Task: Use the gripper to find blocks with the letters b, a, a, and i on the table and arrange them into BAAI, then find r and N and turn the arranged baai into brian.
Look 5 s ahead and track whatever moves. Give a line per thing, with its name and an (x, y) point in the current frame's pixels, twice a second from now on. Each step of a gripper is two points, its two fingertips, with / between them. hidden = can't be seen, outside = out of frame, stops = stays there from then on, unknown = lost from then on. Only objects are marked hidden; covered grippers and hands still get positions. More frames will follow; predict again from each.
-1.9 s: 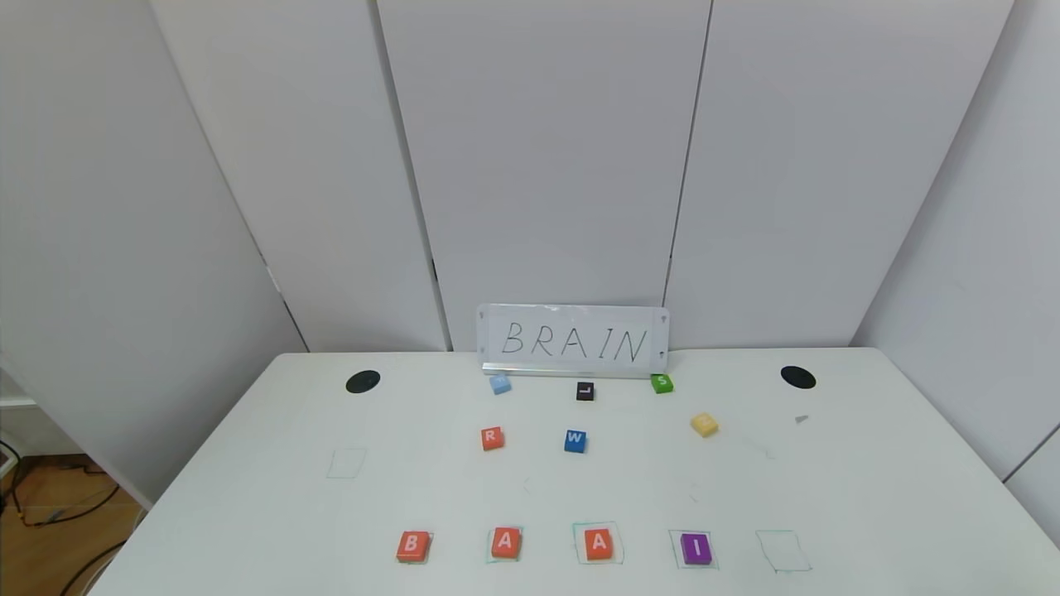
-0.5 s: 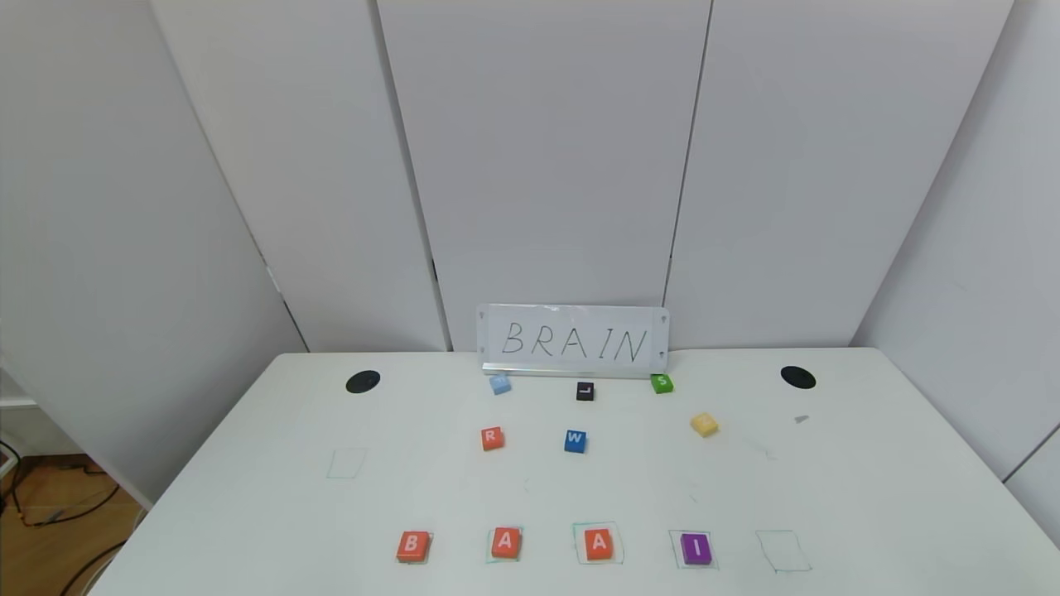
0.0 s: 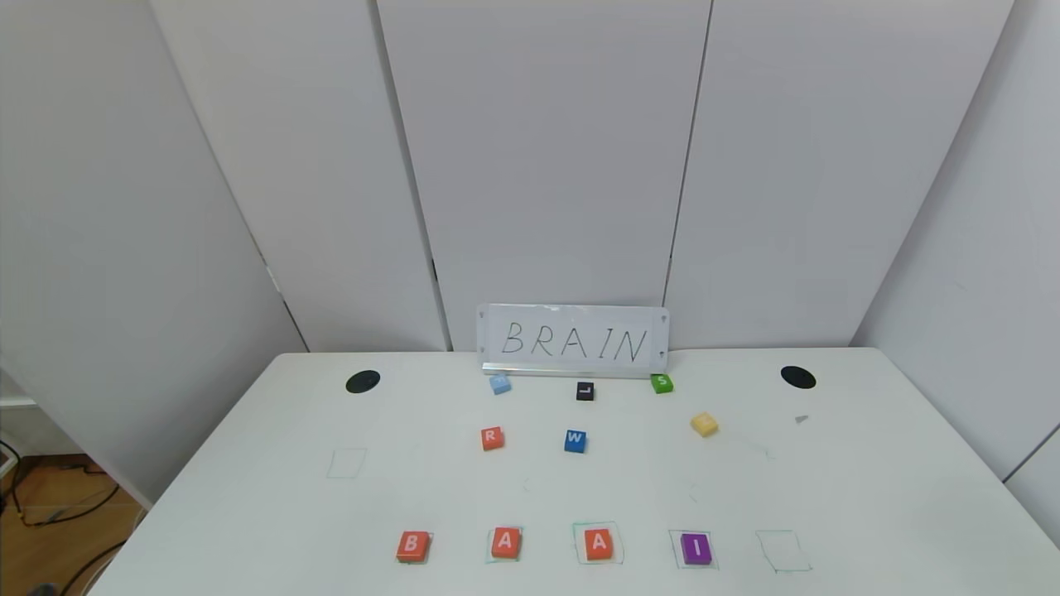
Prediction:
robot's left gripper: outside (17, 426)/(149, 437) (138, 416)/(253, 414) (259, 445)/(366, 431) (367, 487)/(464, 487) (423, 507)/(508, 513) (446, 533)/(527, 544) (453, 542)/(532, 555) (461, 542)/(538, 555) (475, 547)/(521, 555) (488, 550)/(509, 554)
robot's right gripper: outside (1049, 439)/outside (935, 388)/(1037, 379) (924, 388)/(1026, 380) (924, 390)/(1025, 380) (924, 391)/(1024, 380) stops

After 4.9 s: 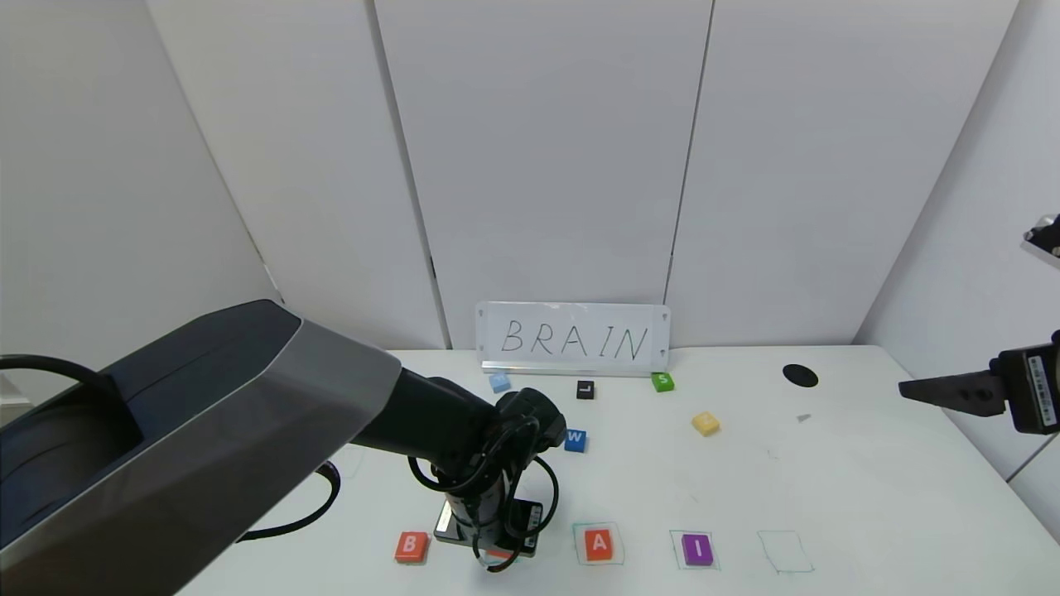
red letter A block: (500, 543) (493, 524) (461, 497) (395, 469) (344, 456) (332, 463) (334, 465) stops
robot's left gripper: (488, 550)/(509, 554) (488, 547)/(509, 551) (448, 504)/(469, 506) (375, 468)/(396, 469) (323, 463)/(343, 463) (314, 472)/(334, 472) (319, 474)/(338, 473) stops
robot's right gripper: (918, 397)/(1016, 384) (920, 397)/(1018, 383) (916, 401)/(1013, 386) (914, 404)/(1010, 388) (912, 408)/(1007, 391) (908, 412)/(1004, 393) stops

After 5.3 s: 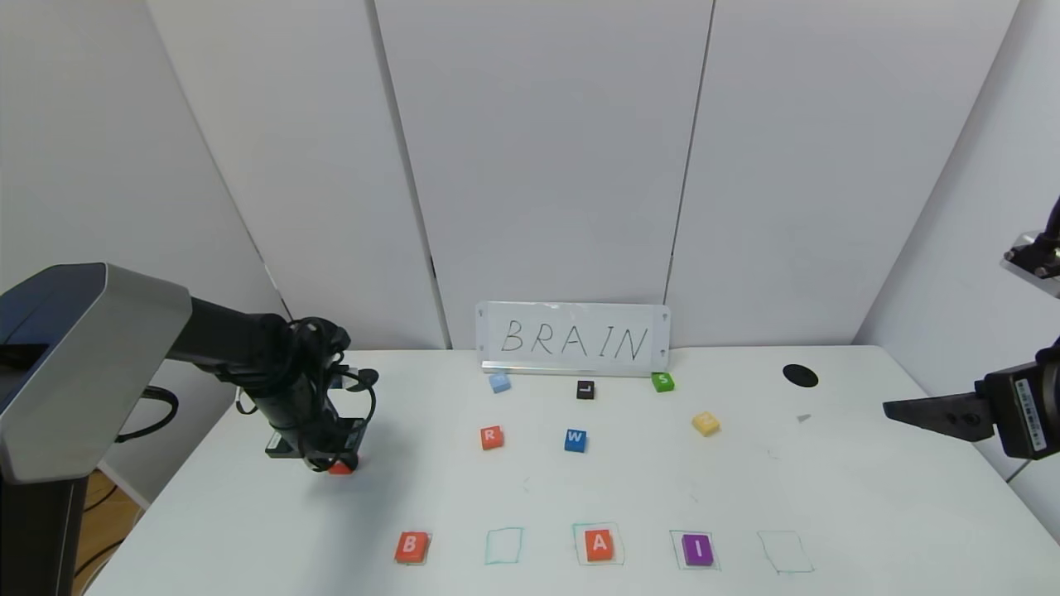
robot's left gripper: (325, 472)/(347, 472) (311, 468)/(363, 467) (330, 442)/(395, 438) (362, 425)/(434, 410) (411, 426)/(481, 412) (442, 429)/(506, 414) (450, 439)/(512, 424) (451, 444)/(513, 429) (462, 444)/(503, 434) (474, 441)/(491, 437) (474, 441)/(490, 437)
robot's right gripper: (902, 418)/(996, 398) (901, 419)/(995, 398) (902, 419)/(996, 398) (904, 419)/(998, 398) (900, 423)/(993, 401) (897, 426)/(989, 403) (894, 430)/(985, 405) stops

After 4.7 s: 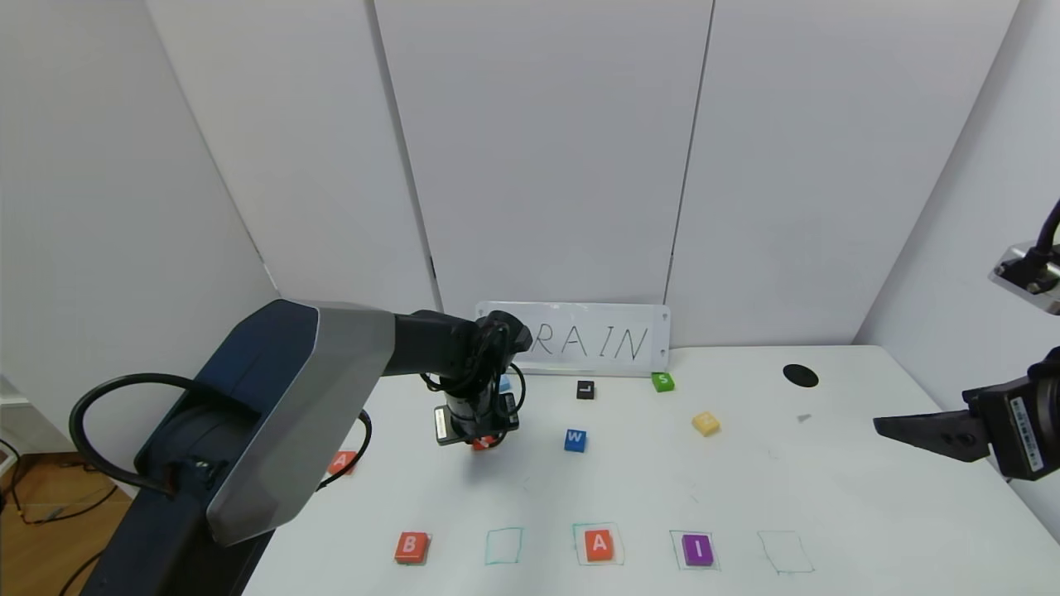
red letter R block: (484, 439) (485, 441) (485, 469) (498, 496) hidden hidden hidden hidden hidden hidden hidden
robot's left gripper: (474, 441)/(491, 437) (474, 441)/(491, 437) (473, 468)/(492, 466) (487, 496)/(507, 494) (488, 526)/(508, 525) (487, 546)/(508, 545) (490, 549)/(511, 548) (492, 552)/(513, 551) (491, 551)/(512, 551) (489, 550)/(509, 549) (472, 546)/(528, 545)
robot's right gripper: (893, 435)/(983, 409) (890, 437)/(980, 410) (886, 445)/(975, 415) (881, 451)/(970, 419) (880, 452)/(969, 420) (880, 452)/(968, 421) (879, 453)/(967, 421) (878, 455)/(965, 422) stops

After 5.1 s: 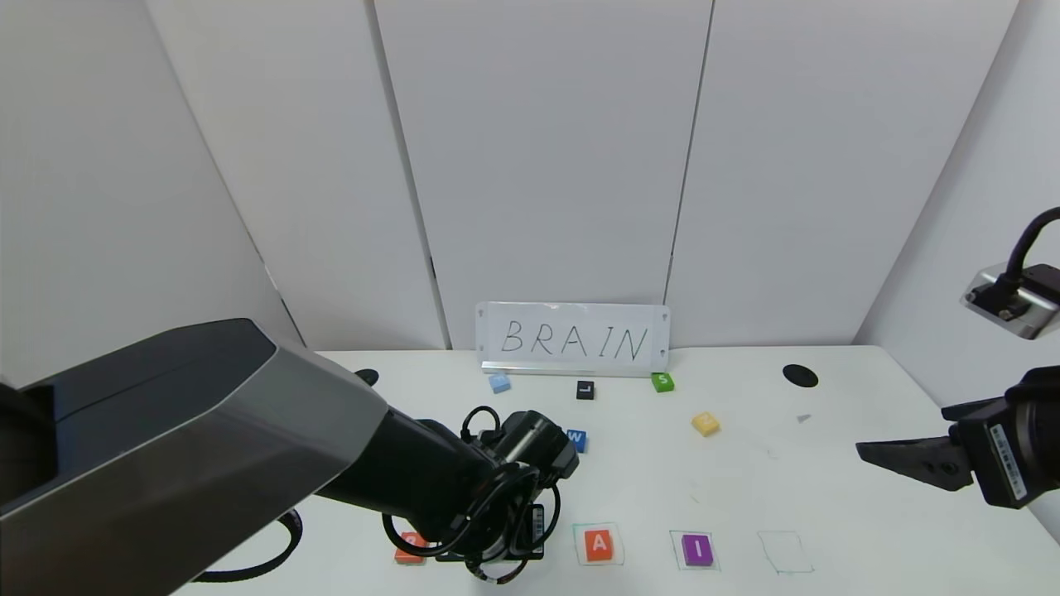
robot's left gripper: (470, 545)/(529, 543) (453, 504)/(528, 512) (415, 463)/(499, 481) (351, 423)/(434, 437) (305, 401)/(392, 409) (288, 389)/(376, 396) (289, 389)/(377, 396) (295, 394)/(383, 403) (294, 393)/(382, 401) (291, 388)/(378, 396) (288, 387)/(376, 396)
robot's right gripper: (875, 461)/(961, 426) (870, 463)/(956, 429) (863, 468)/(948, 435) (816, 472)/(885, 436) (765, 428)/(825, 403) (718, 436)/(768, 413) (697, 442)/(743, 420) (684, 443)/(732, 421) (676, 433)/(724, 413) stops

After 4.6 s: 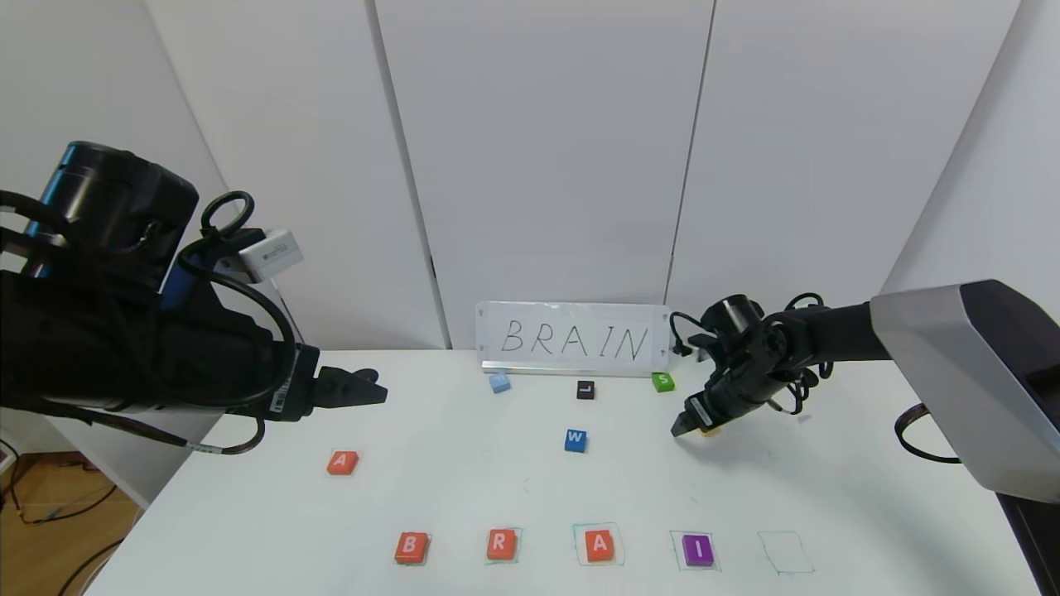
yellow letter block: (706, 424) (704, 426) (702, 428) (718, 438) (752, 471) (780, 531) (801, 577) (799, 568) (797, 559) (786, 551) (781, 549)
robot's left gripper: (291, 388)/(378, 396) (288, 388)/(376, 396) (286, 388)/(375, 397) (284, 388)/(372, 396) (284, 391)/(371, 399) (289, 399)/(374, 410) stops
robot's right gripper: (676, 436)/(722, 416) (680, 436)/(719, 419) (696, 434)/(709, 428) (708, 439)/(722, 432) (751, 480)/(761, 468) (798, 559)/(796, 534) outside/(810, 584) outside/(811, 573) (816, 583)/(803, 558) (806, 574)/(793, 549) (799, 578)/(782, 543)

